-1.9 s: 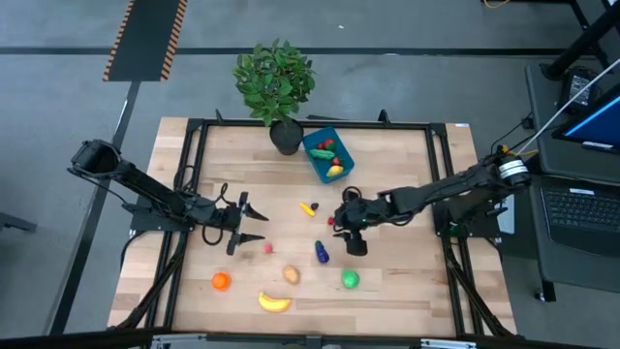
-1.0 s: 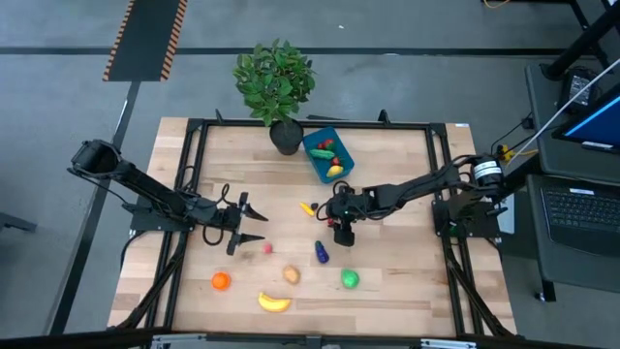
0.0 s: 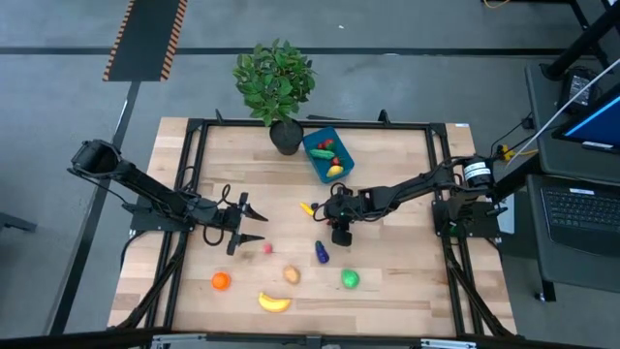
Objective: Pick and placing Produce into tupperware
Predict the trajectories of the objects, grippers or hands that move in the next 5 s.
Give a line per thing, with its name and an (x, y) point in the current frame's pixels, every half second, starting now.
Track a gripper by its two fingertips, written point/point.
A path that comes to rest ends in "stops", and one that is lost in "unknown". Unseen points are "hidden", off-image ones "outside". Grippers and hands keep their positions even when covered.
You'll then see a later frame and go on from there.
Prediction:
small red berry: (330, 222) (332, 221) (343, 207) (352, 199) (360, 207) (360, 206) (356, 191) (355, 174) (356, 172) (345, 160) (339, 153)
robot's left gripper: (268, 222)/(265, 238) (268, 222)/(265, 238) (269, 221)/(265, 238) (269, 220)/(266, 237) (269, 218)/(267, 234) (269, 218)/(267, 234) (269, 208)/(269, 225) (268, 203)/(269, 219) (268, 200)/(270, 215) stops
robot's right gripper: (330, 225)/(330, 218) (331, 224)/(331, 217) (341, 208)/(341, 201) (348, 202)/(349, 196) (358, 212)/(355, 205) (358, 210)/(355, 203) (353, 194)/(353, 187) (350, 176)/(353, 170) (351, 173)/(354, 167) (341, 162)/(343, 157) (334, 151)/(336, 146)

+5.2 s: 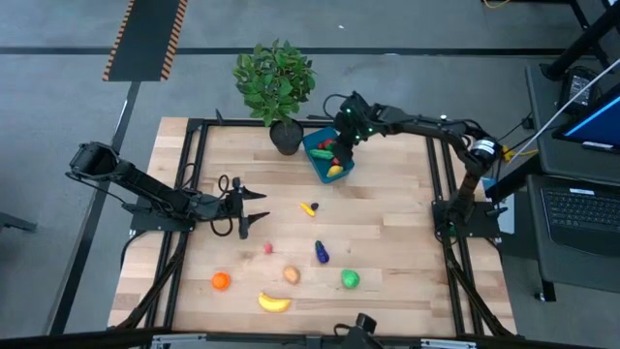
robot's right gripper: (333, 147)/(335, 143) (334, 154)/(336, 149) (334, 156)/(338, 149) (331, 151)/(336, 143) (334, 163)/(338, 153) (347, 180)/(350, 169) (359, 198)/(359, 187) (358, 194)/(359, 183) (357, 193)/(361, 179) (356, 200)/(357, 184) (365, 222)/(372, 206)

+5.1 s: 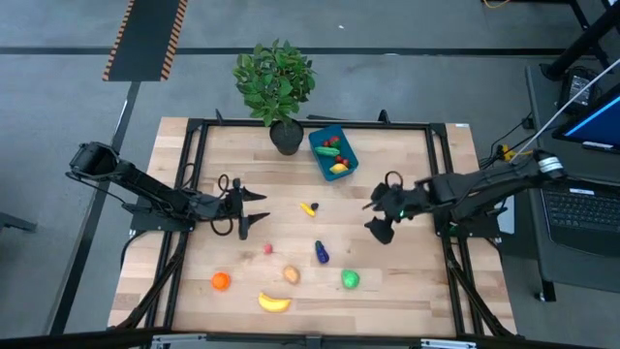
robot's right gripper: (366, 227)/(374, 212) (360, 256)/(372, 241) (352, 280)/(365, 265) (349, 280)/(362, 266) (346, 282)/(360, 267) (345, 286)/(358, 271) stops

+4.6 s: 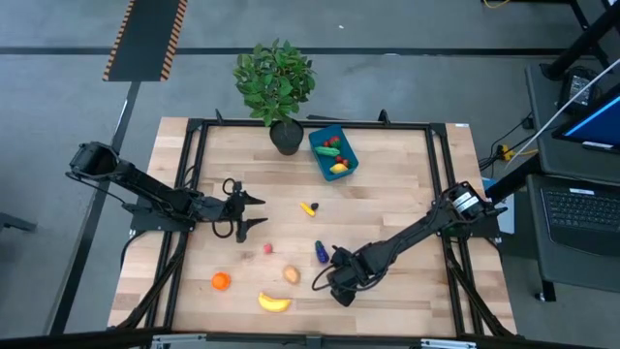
round green toy cabbage: hidden hidden hidden hidden hidden (367, 217) (370, 209) (374, 197) (378, 184) (369, 171) (356, 157)
robot's left gripper: (266, 203)/(268, 219) (266, 203)/(268, 219) (266, 204)/(268, 219) (266, 204)/(268, 219) (266, 204)/(268, 219) (266, 204)/(268, 219) (266, 204)/(268, 218) (266, 202)/(268, 217) (264, 197)/(268, 211) (263, 194)/(268, 207) (261, 184)/(268, 197)
robot's right gripper: (347, 283)/(355, 273) (347, 282)/(354, 271) (342, 279)/(349, 268) (355, 261)/(361, 248) (352, 244)/(359, 231) (357, 229)/(363, 216) (366, 215)/(370, 203) (370, 209)/(372, 196) (369, 189)/(374, 179) (367, 178)/(373, 169) (352, 164)/(359, 156)

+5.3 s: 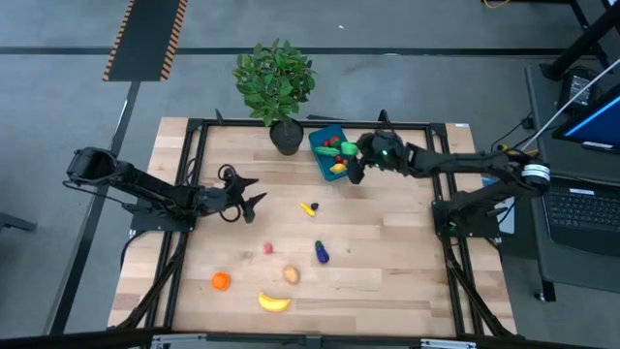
round green toy cabbage: (349, 149) (338, 144) (334, 148) (333, 154) (332, 159) (330, 163) stops
robot's right gripper: (342, 155)/(349, 146) (335, 151)/(340, 142) (332, 158)/(336, 148) (329, 168)/(333, 159) (330, 170)/(333, 161) (330, 173)/(332, 164) (329, 174)/(332, 163) (330, 168)/(334, 155) (339, 184)/(342, 170) (358, 192)/(358, 176) (360, 194)/(360, 179)

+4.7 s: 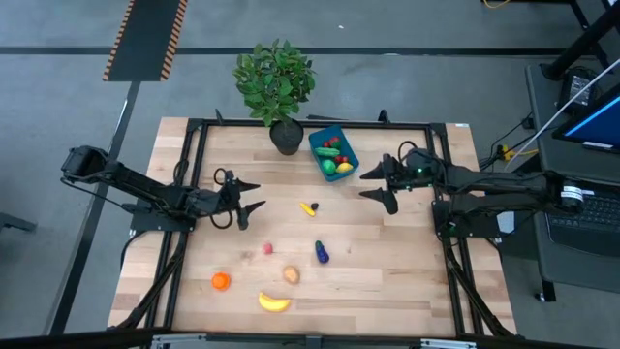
robot's left gripper: (261, 187)/(266, 201) (261, 187)/(266, 201) (262, 189)/(266, 203) (275, 193)/(276, 208) (292, 194)/(293, 209) (301, 198)/(298, 213) (304, 198)/(301, 213) (308, 198)/(304, 212) (310, 199)/(307, 212) (309, 202)/(306, 214) (306, 207)/(304, 216)
robot's right gripper: (360, 194)/(360, 178) (360, 194)/(360, 179) (359, 193)/(359, 177) (359, 192)/(359, 176) (360, 192)/(360, 176) (366, 194)/(366, 178) (375, 192)/(375, 174) stops

